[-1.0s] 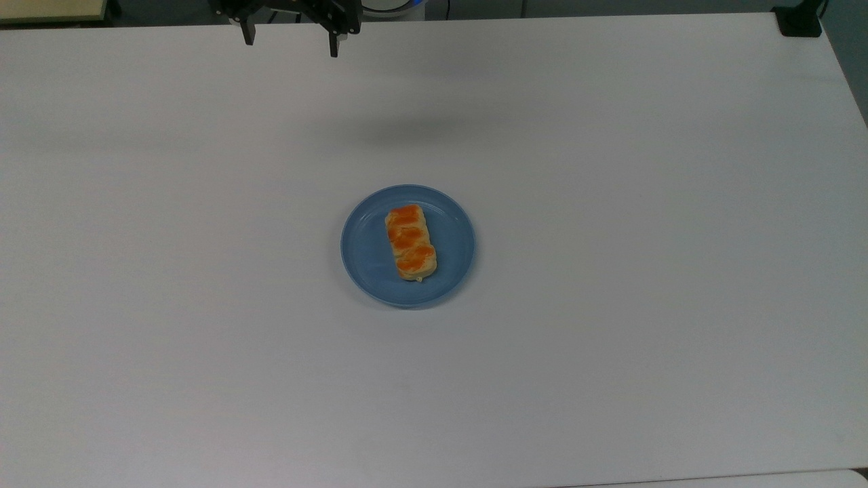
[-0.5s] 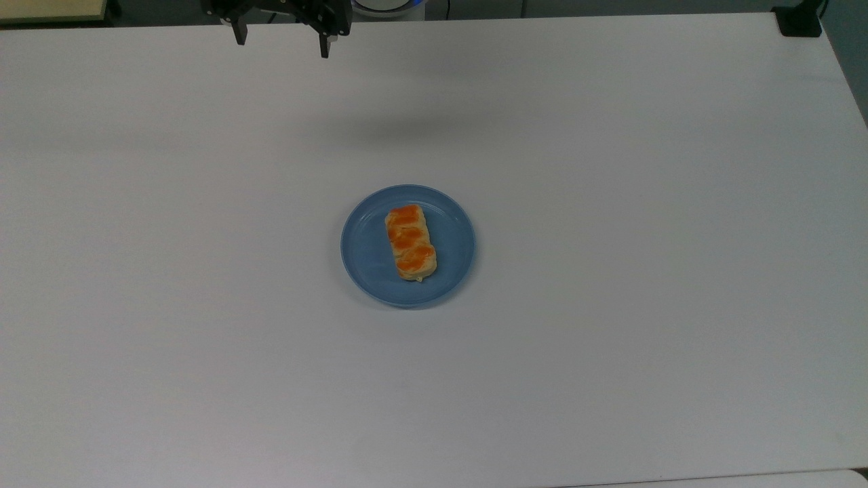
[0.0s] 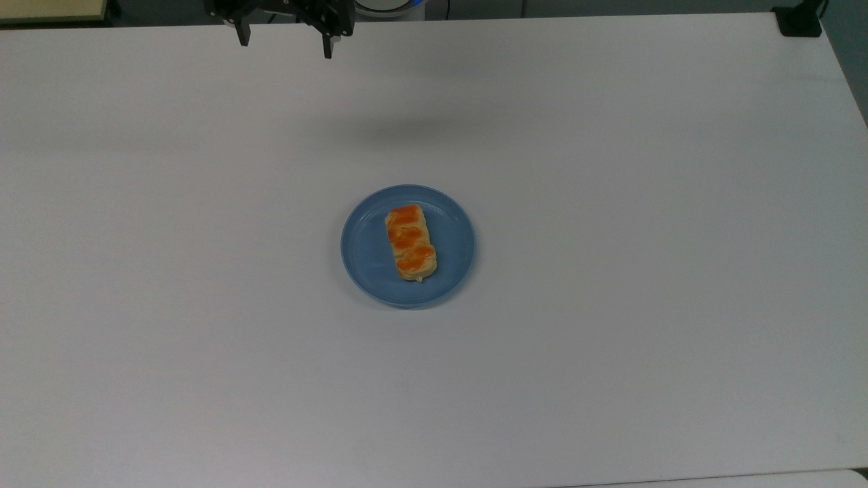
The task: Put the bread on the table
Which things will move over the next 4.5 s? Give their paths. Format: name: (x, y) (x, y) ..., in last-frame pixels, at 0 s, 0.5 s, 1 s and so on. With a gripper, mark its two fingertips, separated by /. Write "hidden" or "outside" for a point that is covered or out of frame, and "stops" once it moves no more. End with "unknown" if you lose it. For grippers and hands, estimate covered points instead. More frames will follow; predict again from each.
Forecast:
golden bread loaf: (411, 243) (411, 243) (411, 243) (411, 243) (411, 243) (412, 245) (385, 236) (291, 240) (269, 247) (269, 247)
gripper: (253, 43)/(327, 53) (305, 83)/(378, 87) (344, 154)/(414, 157) (364, 213)/(426, 214) (390, 241)/(442, 240) (406, 245)/(424, 244) (379, 236)/(399, 235) (277, 240)/(297, 238) (235, 244)/(292, 241) (278, 196)/(346, 196)

